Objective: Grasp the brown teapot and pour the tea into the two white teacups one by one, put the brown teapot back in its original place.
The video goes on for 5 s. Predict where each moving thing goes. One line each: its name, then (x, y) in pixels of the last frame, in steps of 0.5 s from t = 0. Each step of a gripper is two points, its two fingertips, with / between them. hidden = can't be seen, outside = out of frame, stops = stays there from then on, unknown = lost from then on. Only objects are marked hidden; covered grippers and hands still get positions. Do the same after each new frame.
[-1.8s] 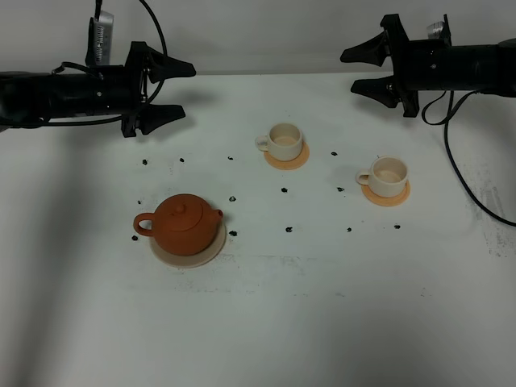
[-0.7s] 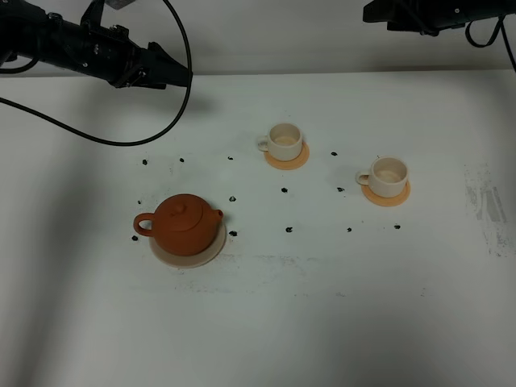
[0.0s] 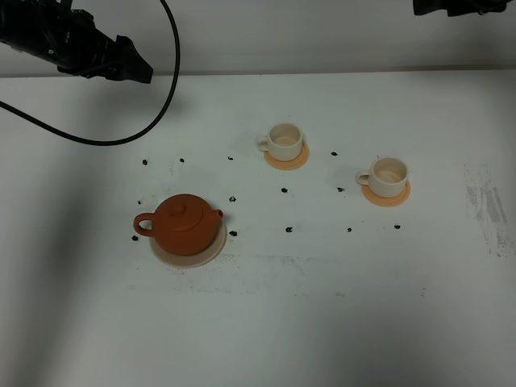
left gripper: (152, 70)/(149, 81) (132, 58)/(127, 72) (152, 101)/(143, 121) (163, 134)/(151, 158) (144, 137)/(129, 162) (109, 139)/(90, 174) (79, 177)/(63, 217) (72, 201)/(57, 243) (72, 218)/(55, 256) (56, 238)/(33, 281) (29, 299)/(10, 349)

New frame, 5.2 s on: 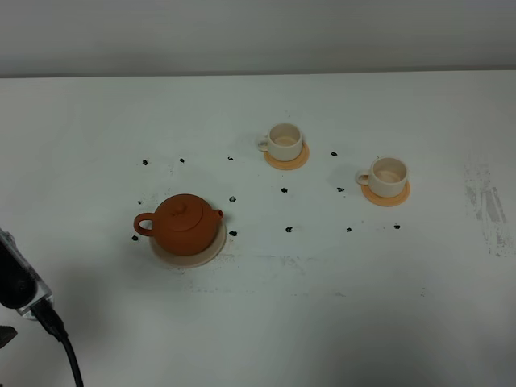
left gripper: (16, 331)/(0, 385) (31, 291)/(27, 343) (58, 253)/(58, 302) (67, 241)/(69, 289) (66, 244)/(67, 292) (65, 247)/(65, 296) (66, 256)/(63, 297) (81, 254)/(67, 277) (101, 236)/(67, 250) (109, 215)/(64, 234) (119, 218)/(73, 237)

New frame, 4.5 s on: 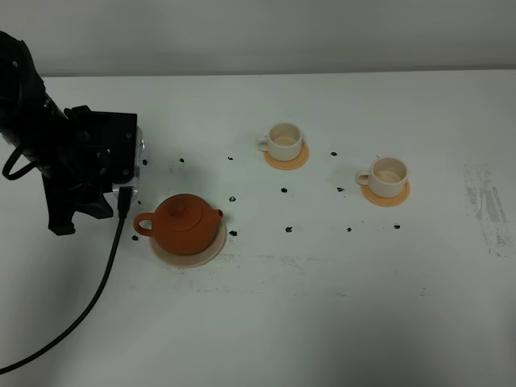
brown teapot: (182, 224) (182, 224) (182, 224) (182, 224) (182, 224) (182, 224) (182, 224) (182, 224) (182, 224) (187, 198) (213, 147)
left gripper: (110, 214)/(64, 233) (120, 218)/(73, 237) (129, 222)/(83, 240) (131, 225)/(90, 242) (139, 229)/(99, 247) (143, 232)/(106, 250) (146, 234)/(111, 252) (147, 235)/(115, 253) (148, 228)/(121, 252) (152, 202)/(126, 228) (181, 155)/(165, 180)

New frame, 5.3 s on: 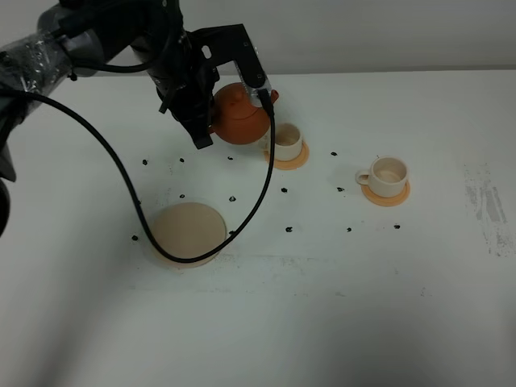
brown teapot: (240, 113) (234, 109) (227, 101) (228, 99) (236, 102) (242, 106) (249, 105) (249, 103) (249, 103) (251, 102) (253, 98)
left gripper: (214, 122)/(205, 147) (206, 116)/(195, 143) (199, 107)/(183, 135) (199, 100)/(178, 132) (207, 100)/(184, 134) (213, 100)/(188, 137) (220, 96)/(193, 135) (221, 92)/(192, 131) (223, 90)/(191, 129) (226, 86)/(192, 126) (228, 82)/(194, 122)

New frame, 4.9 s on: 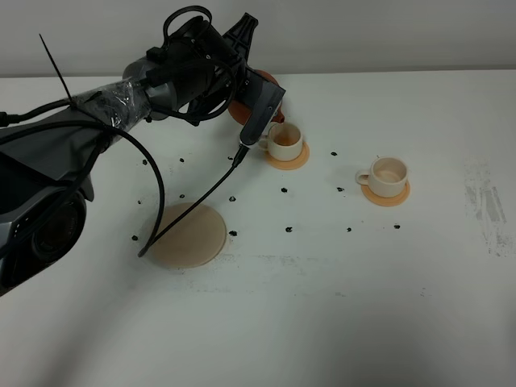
brown teapot: (253, 99) (252, 96) (250, 94) (249, 93) (252, 92) (254, 91) (255, 90) (256, 89) (256, 88) (259, 92) (259, 97)
left gripper: (228, 83)/(194, 123) (228, 79)/(194, 119) (227, 76)/(194, 115) (227, 74)/(194, 112) (230, 73)/(197, 111) (232, 71)/(199, 108) (234, 70)/(201, 106) (236, 68)/(201, 103) (237, 66)/(202, 101) (238, 71)/(204, 107) (235, 79)/(201, 117)

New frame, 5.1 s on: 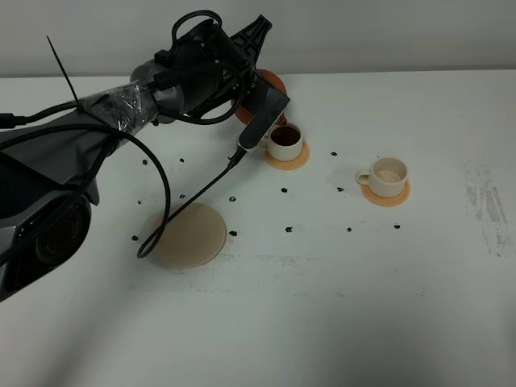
brown teapot: (259, 98) (261, 105) (264, 123) (266, 169) (260, 187) (268, 177) (302, 132) (345, 114) (350, 112) (347, 127) (355, 126)
left gripper: (235, 81)/(201, 119) (231, 90)/(193, 130) (230, 115)/(194, 155) (234, 176)/(218, 210) (233, 198)/(227, 225) (242, 188)/(236, 215) (276, 144)/(266, 174) (315, 117)/(292, 156) (321, 103)/(289, 147) (321, 109)/(286, 150) (333, 106)/(296, 144)

